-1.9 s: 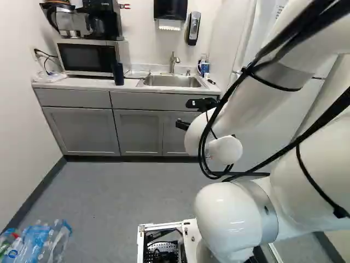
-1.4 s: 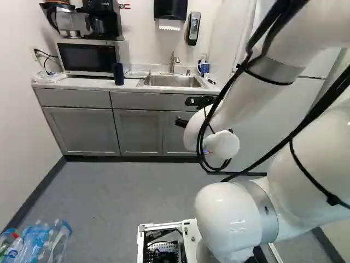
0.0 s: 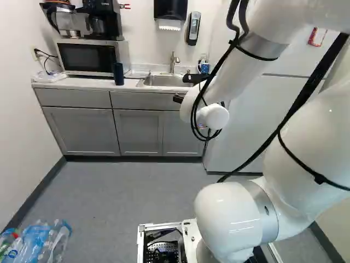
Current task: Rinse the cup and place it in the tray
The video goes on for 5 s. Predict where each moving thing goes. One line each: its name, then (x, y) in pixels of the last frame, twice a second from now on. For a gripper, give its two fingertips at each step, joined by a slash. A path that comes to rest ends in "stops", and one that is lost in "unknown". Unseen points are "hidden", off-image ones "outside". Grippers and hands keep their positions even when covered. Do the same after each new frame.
black two-finger gripper: (177, 96)/(206, 98) (176, 89)/(205, 91) (176, 83)/(204, 84) (175, 78)/(204, 79) (175, 73)/(204, 74) (175, 68)/(203, 70) (175, 64)/(203, 66) (175, 60)/(203, 61) (175, 55)/(203, 57) (176, 51)/(203, 53) (176, 47)/(203, 49)

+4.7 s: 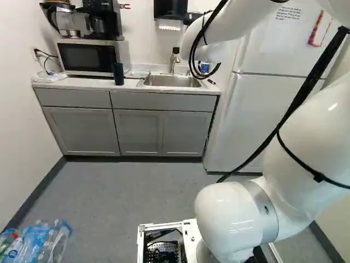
dark blue cup: (119, 74) (119, 74) (119, 74) (118, 75) (118, 75) (109, 77) (107, 80) (116, 81) (120, 83) (118, 85) (118, 85)
metal faucet handle: (173, 55) (173, 55) (173, 55) (173, 56) (174, 56) (171, 56) (175, 56) (188, 57) (198, 58) stops
black two-finger gripper: (176, 50)/(203, 51) (176, 45)/(203, 47) (176, 40)/(204, 42) stops

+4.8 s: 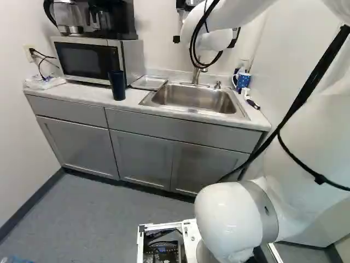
black two-finger gripper: (176, 40)/(204, 42) (177, 43)/(204, 44) (179, 46)/(205, 47) (179, 52)/(204, 53) (179, 58)/(202, 58) (179, 60)/(201, 61) (178, 58)/(200, 59) (178, 56)/(200, 57) (179, 55)/(201, 56) (182, 56)/(204, 57) (186, 57)/(209, 58)

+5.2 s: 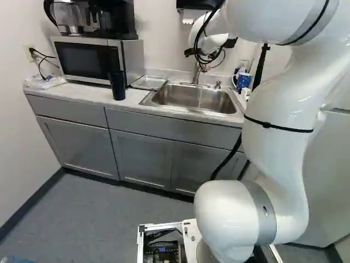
black two-finger gripper: (187, 57)/(211, 58) (191, 61)/(216, 62) (194, 71)/(220, 72) (197, 82)/(225, 83) (198, 83)/(226, 84) (192, 83)/(220, 83) (184, 83)/(210, 83) (175, 83)/(201, 82) (166, 83)/(191, 82) (157, 83)/(182, 81) (148, 83)/(172, 81)

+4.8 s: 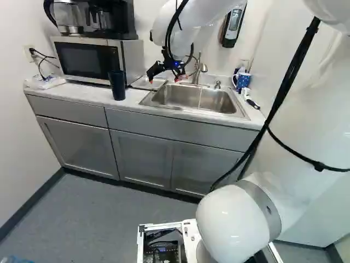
black two-finger gripper: (151, 83)/(176, 81) (142, 83)/(167, 81) (132, 83)/(157, 81) (122, 87)/(148, 83) (114, 86)/(140, 83) (109, 83)/(135, 82) (105, 81)/(131, 80) (105, 80)/(131, 79) (104, 78)/(130, 78) (103, 79)/(129, 79) (104, 84)/(130, 85)

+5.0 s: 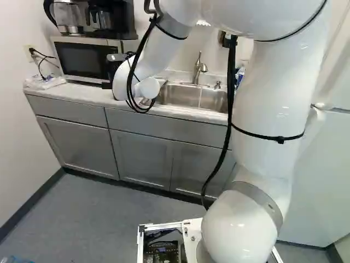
dark blue cup: (118, 85) (118, 85) (118, 85) (118, 85) (119, 84) (125, 79) (134, 76) (143, 76) (152, 76) (161, 76) (170, 77)
black two-finger gripper: (104, 84)/(130, 85) (106, 87)/(130, 88) (107, 87)/(129, 87) (109, 86)/(127, 87) (111, 85)/(127, 86) (116, 80)/(133, 81) (125, 78)/(142, 79) (135, 77)/(152, 78) (144, 77)/(161, 78) (153, 78)/(169, 79) (161, 78)/(178, 79)

